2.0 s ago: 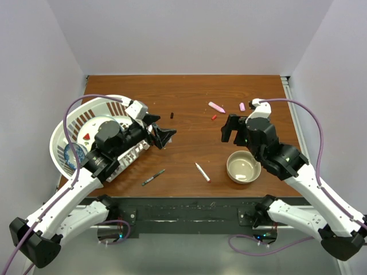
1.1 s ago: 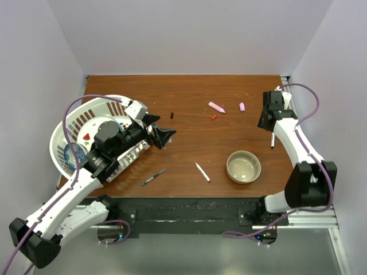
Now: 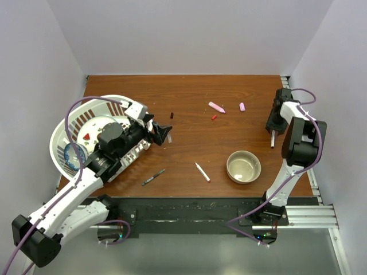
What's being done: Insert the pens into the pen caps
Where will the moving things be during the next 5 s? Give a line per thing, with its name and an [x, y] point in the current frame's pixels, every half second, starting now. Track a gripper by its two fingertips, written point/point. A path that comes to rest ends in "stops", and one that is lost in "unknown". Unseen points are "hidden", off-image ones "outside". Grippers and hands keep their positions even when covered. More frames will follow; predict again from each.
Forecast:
white pen with black tip: [273, 137] [272, 137] [262, 132] [218, 130] [184, 132] [177, 132] [177, 132] hidden hidden hidden hidden
robot's left gripper: [154, 115]/[171, 125] [152, 115]/[169, 125] [150, 116]/[167, 123] [166, 122]/[179, 124] [178, 121]/[189, 122] [174, 104]/[185, 115] [183, 118]/[182, 128] [182, 130]/[180, 138] [182, 131]/[181, 137] [182, 133]/[182, 133] [191, 121]/[191, 121]
robot's right gripper: [271, 132]/[278, 134] [271, 136]/[274, 137] [264, 134]/[264, 134] [222, 126]/[222, 126] [198, 129]/[198, 129] [206, 135]/[211, 134] [223, 134]/[228, 134] [225, 134]/[231, 134] [225, 133]/[231, 133] [228, 132]/[234, 132] [224, 136]/[232, 136]

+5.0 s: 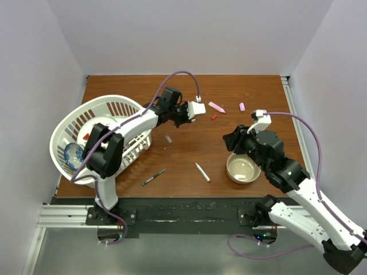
white pen with black tip: hidden [200, 124] [208, 143] [212, 166] [213, 171] [213, 171] [213, 171] [213, 170] [205, 158] [199, 151] [199, 150]
robot's left gripper: [191, 121]/[191, 121] [202, 119]/[202, 119] [204, 111]/[204, 111] [191, 116]/[195, 118] [181, 132]/[193, 137] [164, 122]/[181, 129] [160, 126]/[177, 133] [160, 130]/[176, 133] [176, 141]/[187, 140] [189, 143]/[198, 142] [201, 144]/[201, 144]
robot's right gripper: [224, 136]/[232, 135] [207, 134]/[218, 131] [199, 130]/[208, 126] [217, 134]/[227, 133] [219, 151]/[227, 150] [214, 165]/[220, 164] [213, 175]/[218, 173] [216, 174]/[216, 174] [206, 160]/[206, 160] [200, 157]/[200, 157] [198, 156]/[199, 156]

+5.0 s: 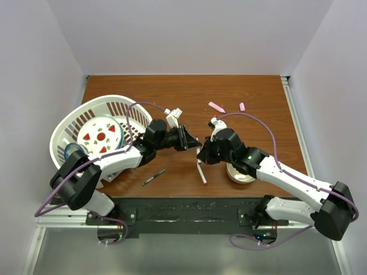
white pen with black tip: [198, 150] [201, 147] [209, 145] [218, 144] [218, 144] [218, 144] [218, 144] [220, 143] [226, 143] [230, 142] [232, 142]
small black pen cap: hidden hidden hidden [172, 115] [172, 115] [172, 115] [172, 116] [180, 128] [184, 135] stops
robot's left gripper: [200, 144]/[201, 144] [204, 143]/[205, 143] [194, 128]/[205, 131] [177, 102]/[185, 104] [170, 111]/[177, 113] [170, 115]/[176, 116] [172, 115]/[174, 115] [175, 122]/[177, 123] [186, 123]/[190, 127] [183, 134]/[186, 134] [183, 135]/[184, 135]
robot's right gripper: [199, 156]/[199, 156] [196, 158]/[198, 158] [202, 155]/[203, 155] [211, 155]/[213, 154] [212, 155]/[214, 155] [212, 154]/[214, 154] [212, 154]/[214, 154] [213, 154]/[215, 153] [218, 152]/[219, 152] [221, 152]/[222, 152] [223, 152]/[224, 152]

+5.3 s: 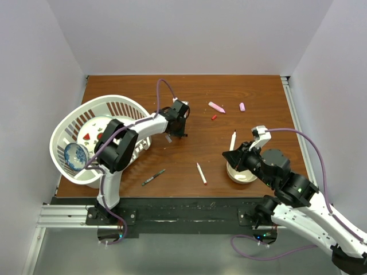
white pen with black tip: [232, 143] [232, 143] [232, 143] [234, 143] [237, 144] [234, 144] [231, 144] [219, 145] [202, 145] [198, 144] [198, 144]
small black pen cap: [185, 135] [186, 134] [186, 134] [186, 134] [186, 134] [185, 137] [185, 140] [190, 134] [196, 126] stops
robot's left gripper: [180, 135]/[180, 135] [182, 132]/[183, 132] [182, 129]/[187, 130] [185, 131]/[189, 131] [185, 131]/[188, 131] [184, 131]/[187, 132] [184, 134]/[184, 134] [194, 128]/[194, 128] [195, 124]/[195, 124] [195, 118]/[195, 118] [196, 119]/[196, 119]
robot's right gripper: [224, 152]/[225, 152] [224, 152]/[225, 152] [224, 152]/[225, 152] [226, 153]/[228, 152] [228, 154]/[229, 153] [229, 154]/[230, 153] [228, 154]/[229, 154] [210, 156]/[212, 156] [194, 156]/[195, 156] [191, 155]/[192, 154] [191, 155]/[191, 155]

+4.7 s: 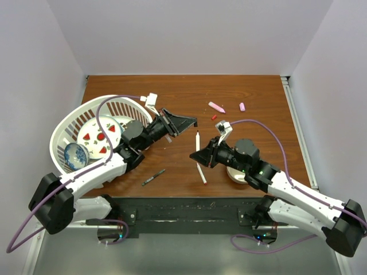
white pen with black tip: [198, 144] [197, 144] [197, 144] [197, 144] [197, 145] [197, 147] [196, 150] [195, 152] [191, 150] [187, 149] [185, 152]
small black pen cap: [196, 124] [196, 124] [196, 126] [197, 128] [196, 130] [195, 133] [194, 136] [192, 138] [188, 137] [185, 135] [182, 138]
robot's left gripper: [195, 119]/[195, 119] [195, 119]/[195, 119] [195, 121]/[195, 121] [197, 123]/[197, 123] [196, 127]/[196, 127] [191, 128]/[195, 130] [195, 123]/[199, 128] [198, 129]/[199, 131] [196, 129]/[196, 129] [194, 128]/[194, 129] [191, 134]/[191, 135]
robot's right gripper: [191, 155]/[192, 154] [190, 155]/[191, 155] [190, 156]/[191, 155] [190, 155]/[191, 154] [192, 154]/[193, 153] [191, 155]/[192, 154] [189, 161]/[189, 160] [188, 162]/[189, 161] [186, 157]/[186, 156] [181, 157]/[181, 156] [180, 163]/[180, 162]

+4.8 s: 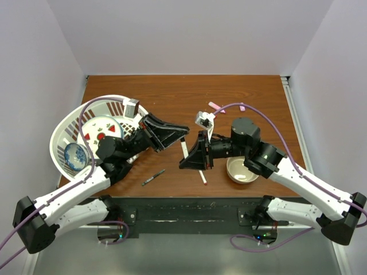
white pen with black tip: [186, 152] [185, 151] [185, 149] [186, 144] [192, 142] [195, 144] [198, 145] [198, 142] [196, 142] hidden hidden
small black pen cap: [182, 138] [182, 137] [182, 136] [181, 131] [187, 126] [193, 131] [197, 133] [198, 132] [198, 132] hidden hidden
robot's left gripper: [190, 133]/[190, 134] [191, 135]/[192, 135] [191, 131]/[191, 132] [188, 128]/[188, 129] [193, 119]/[194, 119] [203, 124]/[204, 124] [199, 130]/[200, 130] [195, 128]/[200, 127] [176, 111]/[189, 110] [155, 134]/[171, 136] [157, 143]/[171, 150]
robot's right gripper: [180, 162]/[180, 161] [181, 162]/[181, 161] [179, 158]/[180, 157] [183, 154]/[183, 153] [185, 145]/[186, 141] [222, 159]/[230, 146] [222, 156]/[233, 148] [221, 155]/[233, 149] [214, 168]/[222, 167] [200, 169]/[207, 167] [196, 167]/[201, 166]

